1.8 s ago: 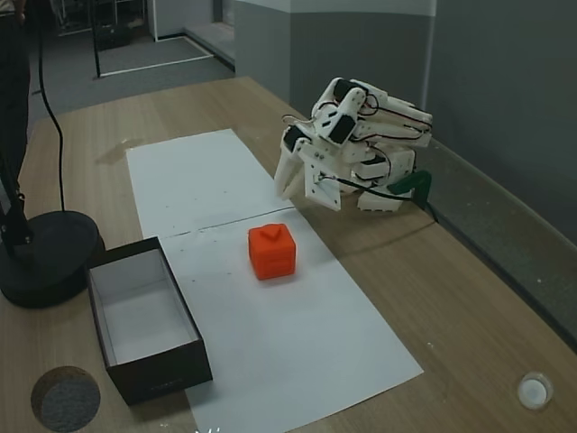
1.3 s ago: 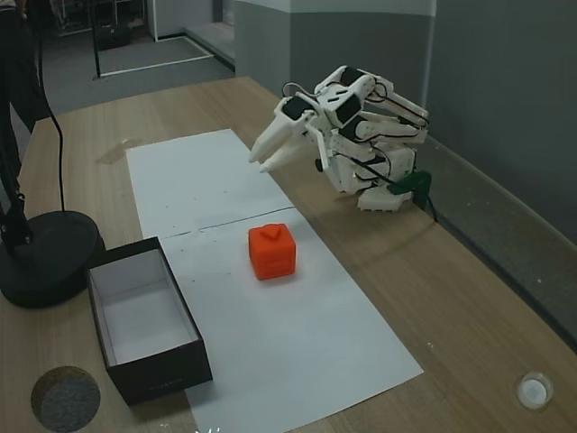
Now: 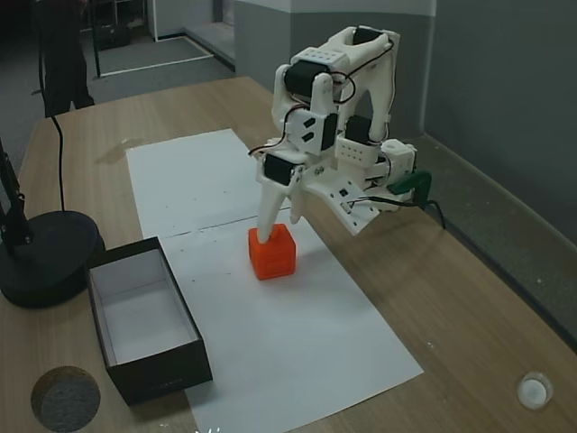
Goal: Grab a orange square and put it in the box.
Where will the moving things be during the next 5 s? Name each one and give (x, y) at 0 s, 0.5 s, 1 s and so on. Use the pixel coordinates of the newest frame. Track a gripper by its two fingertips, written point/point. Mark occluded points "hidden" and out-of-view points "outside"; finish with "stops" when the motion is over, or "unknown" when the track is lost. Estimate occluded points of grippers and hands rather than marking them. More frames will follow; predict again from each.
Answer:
orange cube: (271, 252) (271, 252) (271, 252) (271, 252) (271, 252) (271, 252) (270, 252) (253, 222) (218, 152) (177, 166) (133, 241)
white robot gripper: (261, 242)/(294, 222) (253, 249)/(289, 228) (246, 242)/(286, 217) (250, 229)/(290, 204) (253, 233)/(292, 210) (251, 249)/(290, 226) (251, 263)/(285, 241) (236, 235)/(269, 214) (197, 154)/(239, 143) (153, 166)/(198, 160) (108, 245)/(151, 238)

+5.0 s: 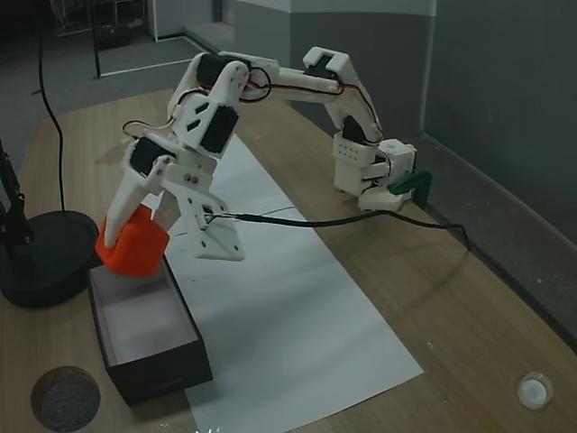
orange cube: (133, 241) (139, 262) (142, 291) (142, 304) stops
white robot gripper: (108, 245)/(151, 238) (112, 268)/(159, 259) (121, 194)/(157, 197) (194, 51)/(204, 58) (291, 16)/(292, 22) (324, 28)/(325, 34) (337, 28)/(336, 33) (344, 27)/(343, 33) (331, 43)/(331, 49) (294, 70)/(295, 75) (257, 134)/(259, 139)

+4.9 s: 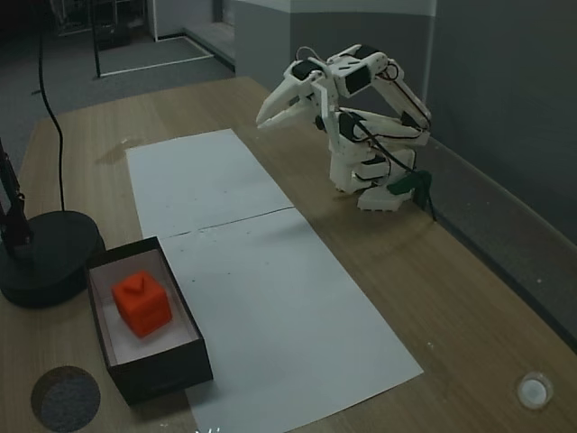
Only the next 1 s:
white robot gripper: (257, 122)/(258, 127) (260, 184)/(264, 189) (276, 194)/(281, 199)

